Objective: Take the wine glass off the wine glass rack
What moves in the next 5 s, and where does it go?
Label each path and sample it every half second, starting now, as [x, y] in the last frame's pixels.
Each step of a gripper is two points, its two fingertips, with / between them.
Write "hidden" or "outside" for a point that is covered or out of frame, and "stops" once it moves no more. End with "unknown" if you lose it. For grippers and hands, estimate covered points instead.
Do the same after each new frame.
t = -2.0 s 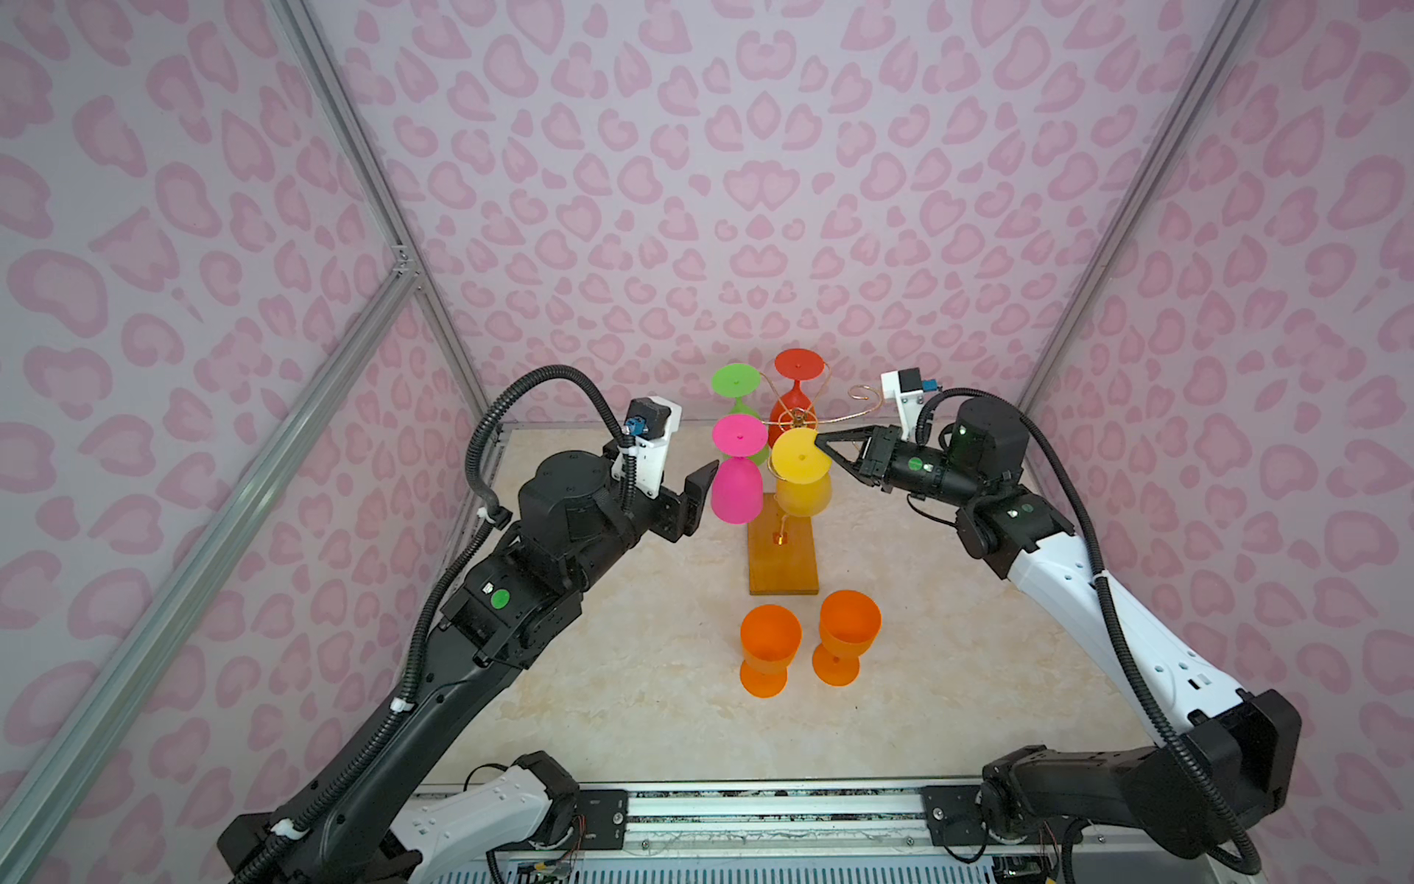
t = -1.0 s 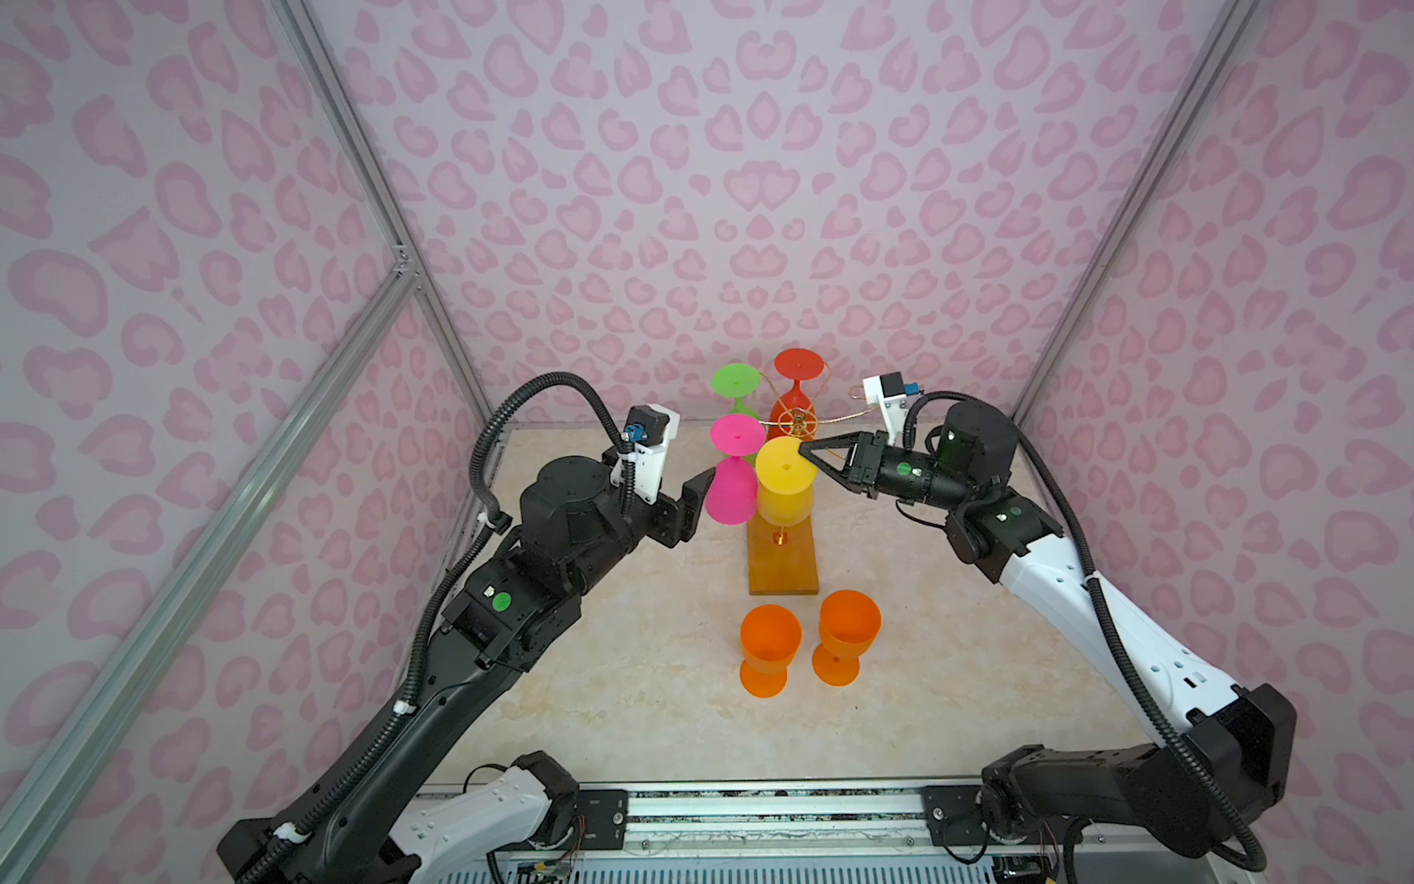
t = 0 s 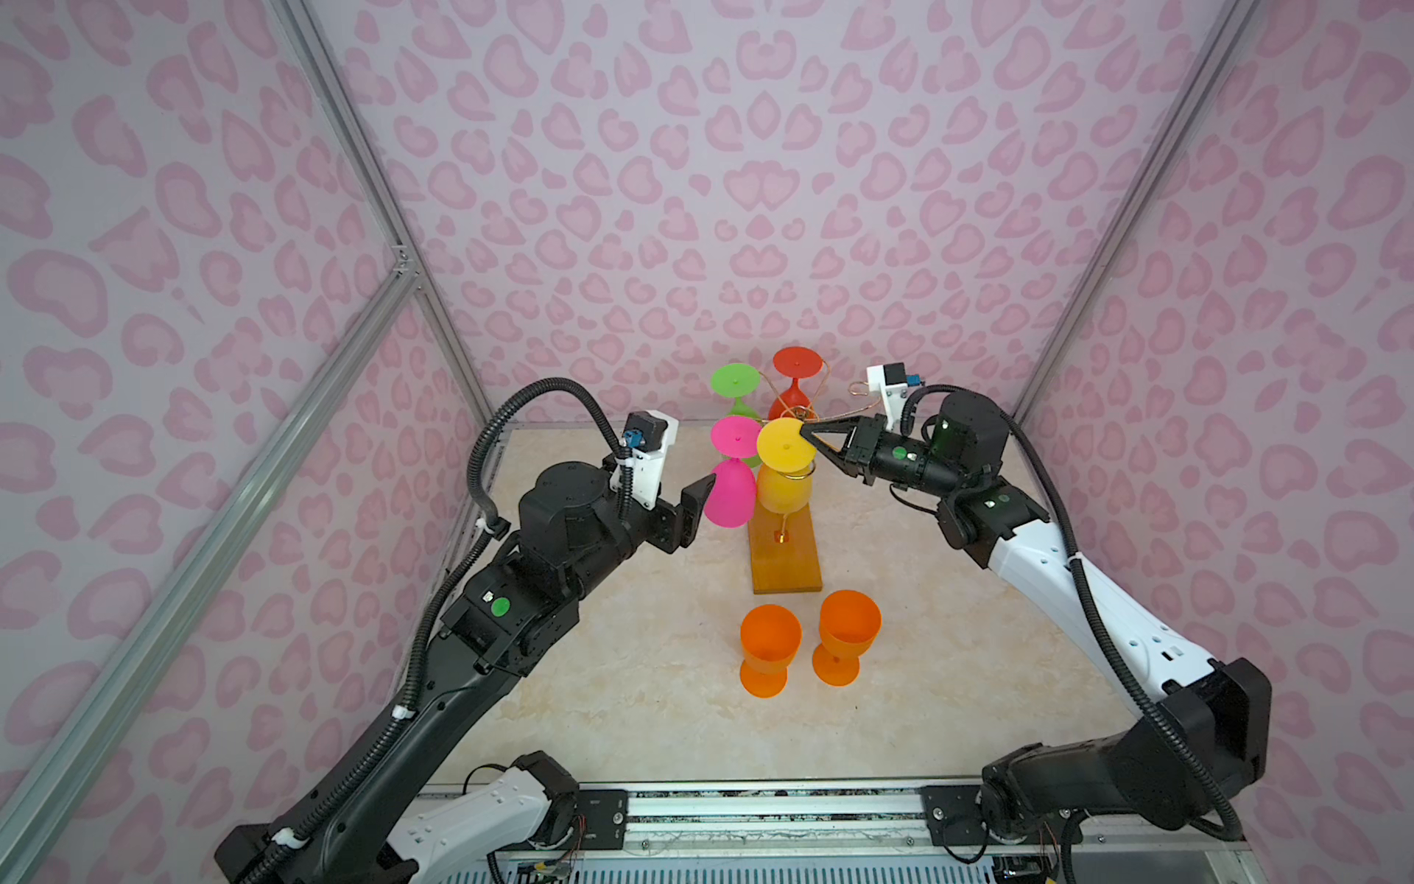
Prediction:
yellow wine glass: [784, 471] [788, 467] [798, 469] [809, 473] [836, 480] [888, 471] [912, 437] [883, 411] [836, 405] [813, 409] [802, 410]
robot's left gripper: [664, 452]/[712, 476] [664, 452]/[712, 476] [667, 448]/[715, 472] [670, 448]/[718, 472] [673, 445]/[721, 470] [679, 442]/[726, 466] [690, 442]/[736, 465] [721, 419]/[752, 441] [763, 426]/[774, 450] stops
robot's right gripper: [803, 429]/[803, 429] [815, 423]/[815, 424] [829, 424]/[829, 425] [846, 429]/[845, 429] [875, 436]/[875, 437] [946, 435]/[946, 436] [984, 402]/[983, 402] [970, 382]/[969, 382] [911, 386]/[910, 386] [891, 389]/[890, 389] [893, 383]/[891, 383]

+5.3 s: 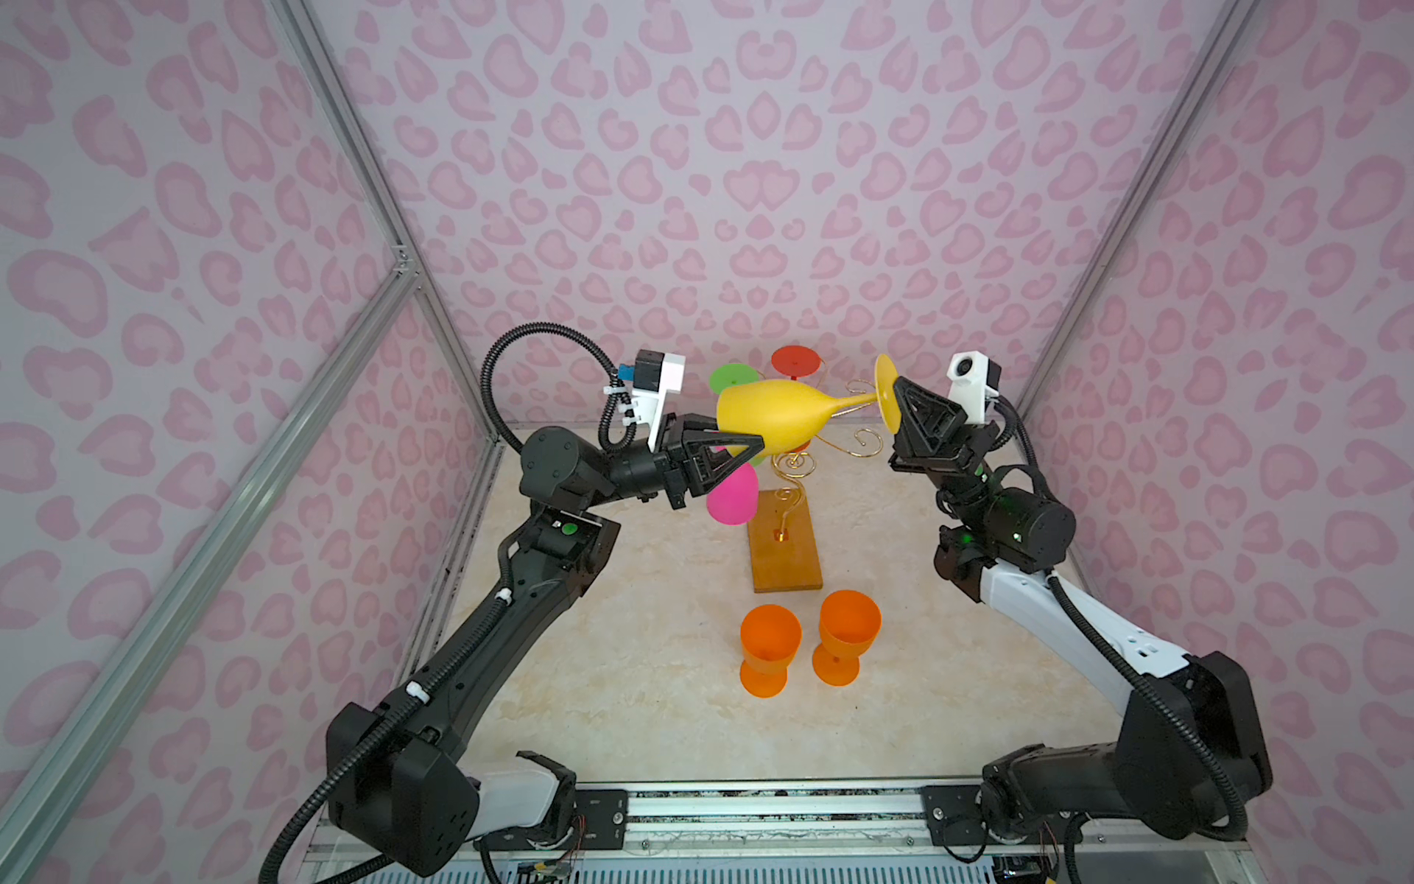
yellow wine glass: [795, 411] [787, 416] [776, 421] [742, 461] [699, 523] [679, 571] [669, 609] [669, 622] [673, 630] [683, 630] [685, 630]
robot's left gripper: [762, 434]/[763, 443] [757, 448]/[757, 450] [747, 450]/[747, 453] [722, 490]/[723, 493] [689, 549]/[690, 551] [673, 594]/[675, 595] [684, 615]/[686, 616] [686, 632]/[688, 634] [691, 638]/[696, 641] [690, 630]/[708, 640] [683, 586]/[716, 605]
robot's right gripper: [897, 382]/[895, 382] [880, 385]/[879, 385] [892, 378]/[868, 383] [907, 375]/[885, 382] [885, 395]/[891, 402] [878, 402]/[888, 410] [877, 409]/[889, 417] [882, 415]/[894, 423] [889, 418]/[902, 427] stops

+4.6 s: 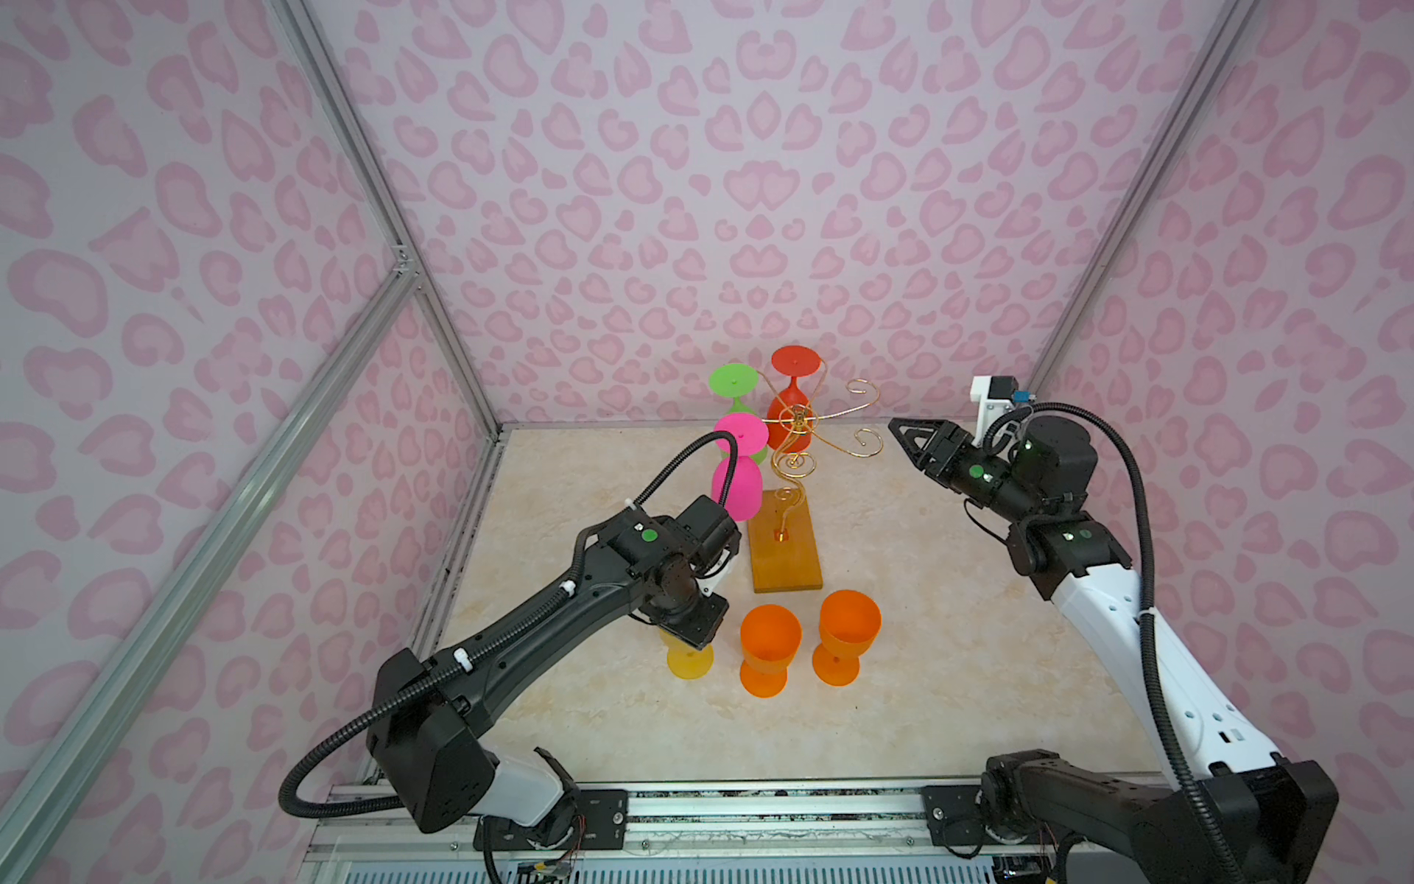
robot's left gripper: [689, 625]/[712, 638] [680, 574]/[715, 593] [691, 484]/[723, 480] [715, 466]/[737, 450] [727, 458]/[745, 440] [733, 451]/[748, 436] [738, 448]/[749, 436] stops

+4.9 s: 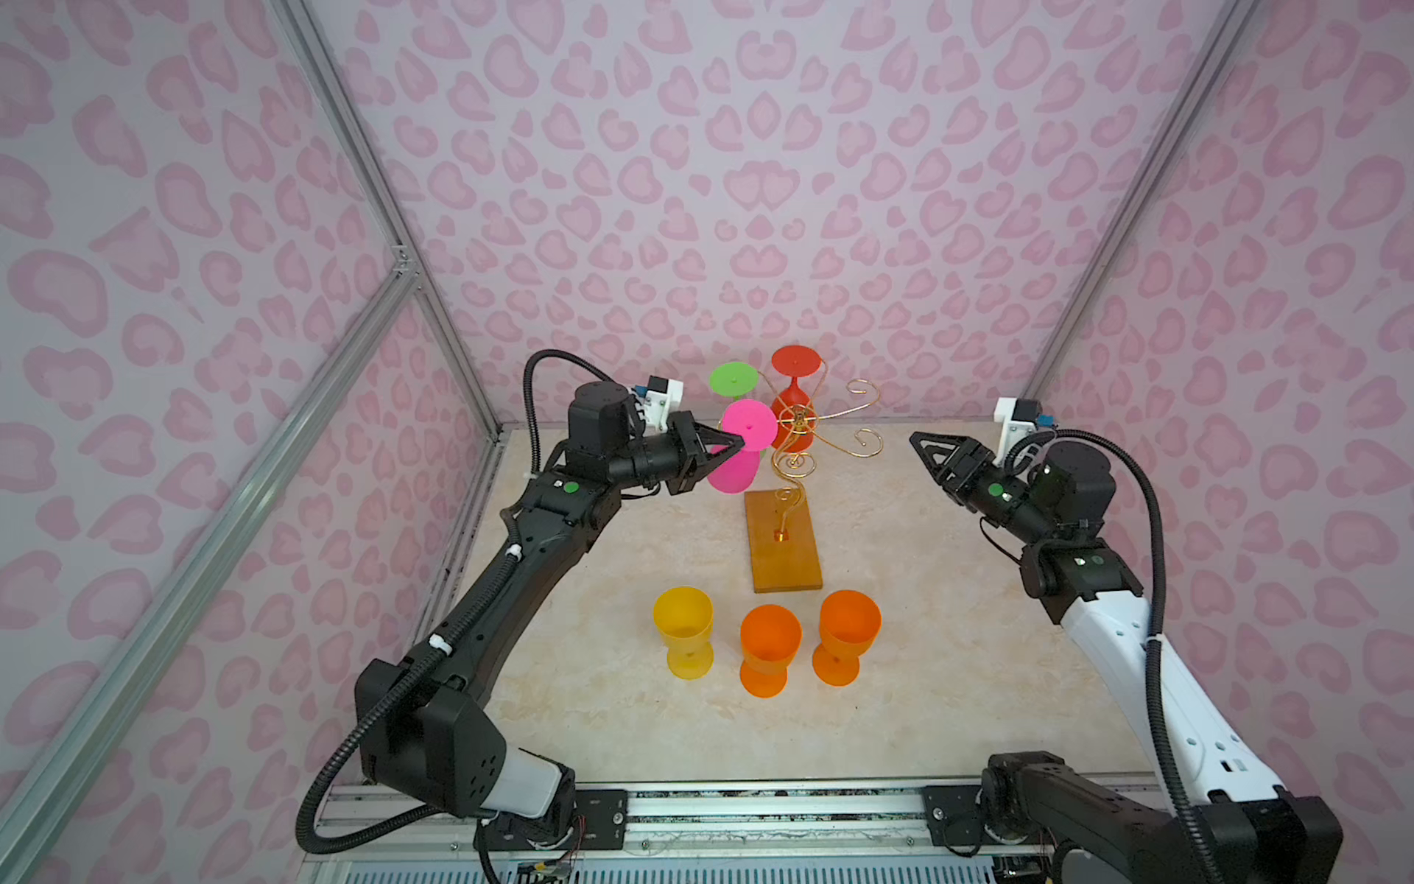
pink wine glass: [738, 451] [738, 451] [731, 454] [726, 451] [724, 447] [723, 443] [731, 443] [744, 447] [746, 468] [732, 489] [723, 468]
robot's left gripper: [741, 443]/[743, 441] [740, 443]/[741, 441] [730, 444]/[731, 441] [725, 442]/[726, 440] [724, 436]/[724, 433] [724, 431]/[725, 428] [731, 430]/[732, 427] [749, 438]/[750, 436] [752, 457]/[753, 455] [731, 493]/[733, 491] [706, 492]/[707, 490]

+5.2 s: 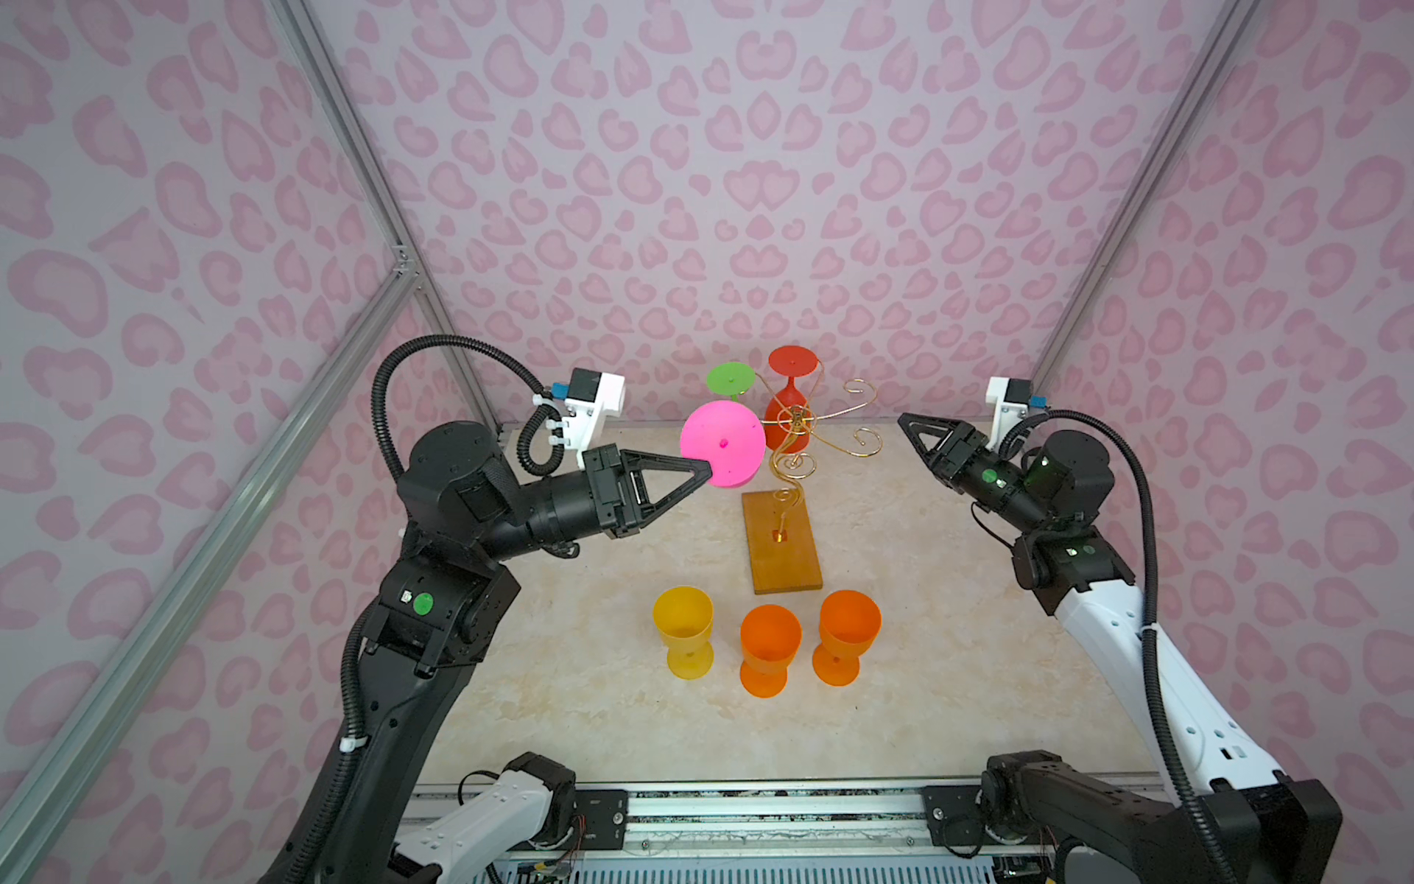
pink wine glass: [722, 446] [764, 380] [802, 376] [811, 373] [819, 370] [831, 369] [844, 369] [878, 400] [922, 446] [961, 493] [921, 561]
robot's left gripper: [708, 468]/[708, 467] [737, 402]/[737, 400] [761, 392]/[760, 390] [768, 384]/[766, 382] [767, 367]/[764, 365] [761, 360]/[756, 357] [767, 358]/[752, 349] [777, 376]/[755, 363] [768, 388]/[757, 383] [744, 391]/[744, 385] [741, 382]/[741, 375]
robot's right gripper: [901, 417]/[909, 427] [876, 392]/[873, 397] [859, 384]/[847, 387] [863, 385]/[847, 385] [867, 389]/[854, 385] [867, 392]/[861, 389] [875, 388]/[873, 387] [916, 367]/[916, 367] [990, 396]/[991, 396] [953, 487]/[954, 487] [902, 557]/[903, 557]

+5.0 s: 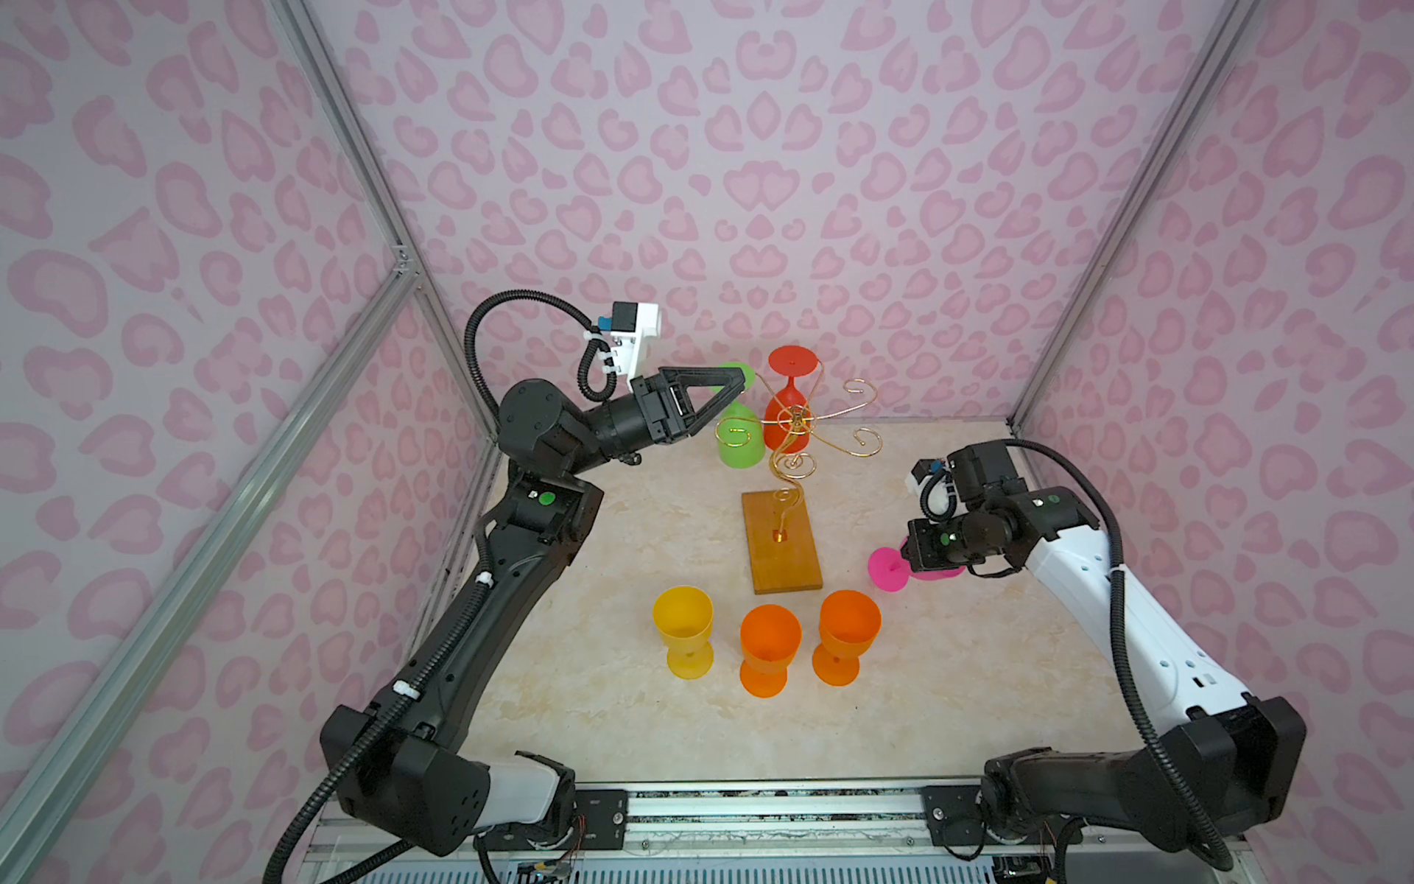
pink wine glass: [921, 559] [910, 581] [904, 581] stops
robot's left gripper: [741, 382]/[741, 376] [744, 382]/[744, 374] [745, 384]/[745, 374] [745, 386]/[746, 377] [716, 383]/[719, 369] [692, 391]/[697, 372] [699, 395]/[705, 377] [713, 387]/[718, 371] [720, 387]/[722, 379] [721, 380]/[721, 378] [721, 375]/[721, 373]
robot's right gripper: [903, 554]/[904, 554] [891, 574]/[892, 574] [881, 582]/[886, 580] [875, 575]/[893, 571] [888, 554]/[906, 552] [934, 515]/[951, 517] [963, 496]/[978, 501] stops

